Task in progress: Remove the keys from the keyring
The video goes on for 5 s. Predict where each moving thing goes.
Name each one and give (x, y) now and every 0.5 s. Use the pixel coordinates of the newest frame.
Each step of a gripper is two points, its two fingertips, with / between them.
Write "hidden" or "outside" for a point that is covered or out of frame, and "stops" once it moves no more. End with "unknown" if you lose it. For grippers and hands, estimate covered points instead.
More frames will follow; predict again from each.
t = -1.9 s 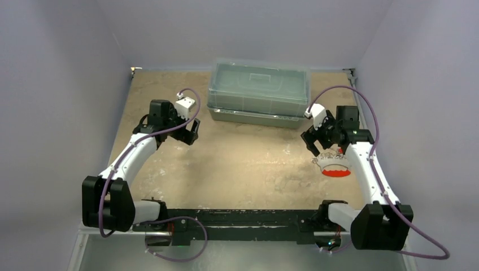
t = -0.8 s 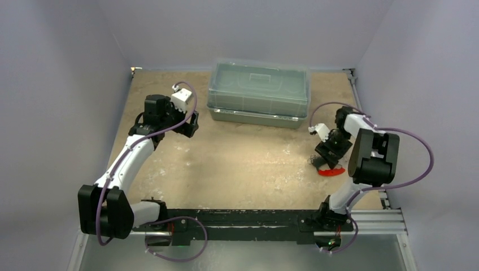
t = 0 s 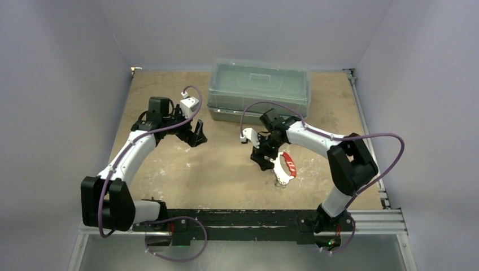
metal keyring with red handle: (284, 168) (282, 168) (282, 168) (281, 170) (279, 171) (279, 172) (277, 173) (273, 175) (259, 171) (254, 166) (253, 165)
key with red tag: hidden (260, 162) (260, 162) (260, 162) hidden hidden hidden (253, 172) hidden (245, 158) (246, 157)
robot's left gripper: (193, 127)/(207, 139) (216, 141)/(225, 158) (244, 150)/(246, 168) (246, 152)/(246, 170) (253, 163)/(253, 178) (259, 173)/(259, 184) (261, 173)/(261, 175) (260, 167)/(260, 168) (247, 165)/(247, 166) (247, 162)/(247, 164) (250, 160)/(249, 161)
robot's right gripper: (262, 168)/(264, 154) (280, 150)/(287, 138) (289, 161)/(297, 151) (274, 163)/(279, 154) (277, 157)/(283, 151) (278, 156)/(284, 150) (278, 154)/(284, 148) (269, 152)/(273, 144) (263, 152)/(265, 143) (256, 162)/(255, 151) (252, 164)/(251, 155)

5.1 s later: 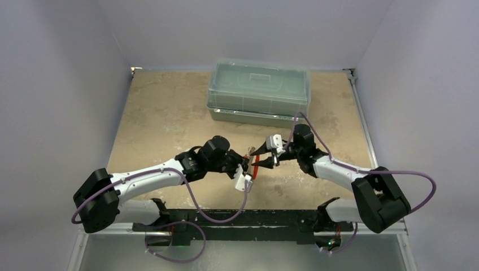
metal keyring with red handle: (253, 165) (249, 165) (249, 161) (246, 171) (249, 172) (244, 173) stops
key with red tag: (246, 157) (245, 158) (241, 158) (239, 163) (243, 162) (239, 160) (238, 163) (237, 169) hidden hidden hidden
robot's left gripper: (250, 160)/(249, 161) (250, 161)/(250, 162) (246, 162)/(245, 163) (243, 166)/(242, 167) (245, 165)/(245, 166) (245, 165)/(244, 166) (241, 165)/(241, 167) (237, 166)/(235, 169) (239, 162)/(238, 165) stops
robot's right gripper: (251, 164)/(250, 155) (248, 162)/(248, 158) (249, 161)/(249, 161) (247, 161)/(246, 154) (245, 165)/(243, 159) (244, 163)/(244, 162) stops

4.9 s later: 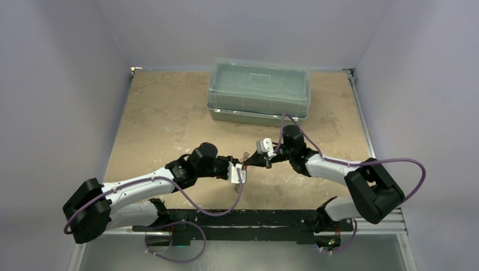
robot's left gripper: (240, 162)/(240, 168) (241, 164)/(241, 166) (241, 165)/(241, 166) (242, 162)/(242, 163) (242, 162)/(242, 163) (242, 162)/(242, 163) (242, 163)/(242, 164) (242, 163)/(242, 164) (239, 159)/(240, 163) (229, 158)/(229, 167) (238, 165)/(237, 176)
robot's right gripper: (243, 164)/(243, 164) (243, 165)/(243, 165) (245, 168)/(244, 163) (245, 163)/(244, 154) (246, 165)/(245, 159) (245, 166)/(244, 160) (244, 163)/(243, 158) (243, 164)/(242, 159) (242, 162)/(242, 162) stops

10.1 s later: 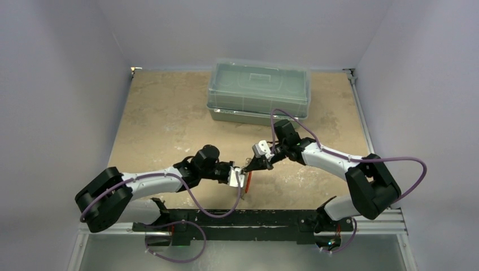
robot's left gripper: (244, 173)/(244, 174) (239, 170)/(239, 171) (238, 167)/(238, 169) (241, 170)/(241, 171) (239, 167)/(239, 168) (238, 165)/(238, 166) (240, 163)/(240, 164) (241, 162)/(241, 163) (239, 162)/(238, 163) (241, 164)/(241, 165) (242, 164)/(241, 166)

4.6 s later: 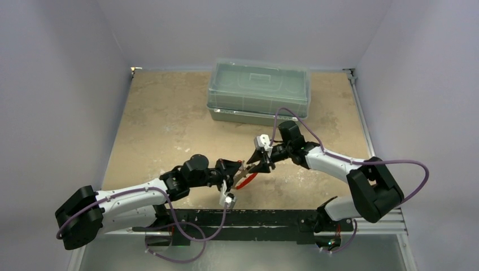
robot's right gripper: (248, 171)/(247, 164) (251, 169)/(249, 159) (255, 163)/(253, 156) (248, 169)/(247, 164) (244, 168)/(244, 164) (246, 171)/(246, 167) (245, 171)/(244, 166) (243, 167)/(243, 167) (244, 162)/(244, 162) stops

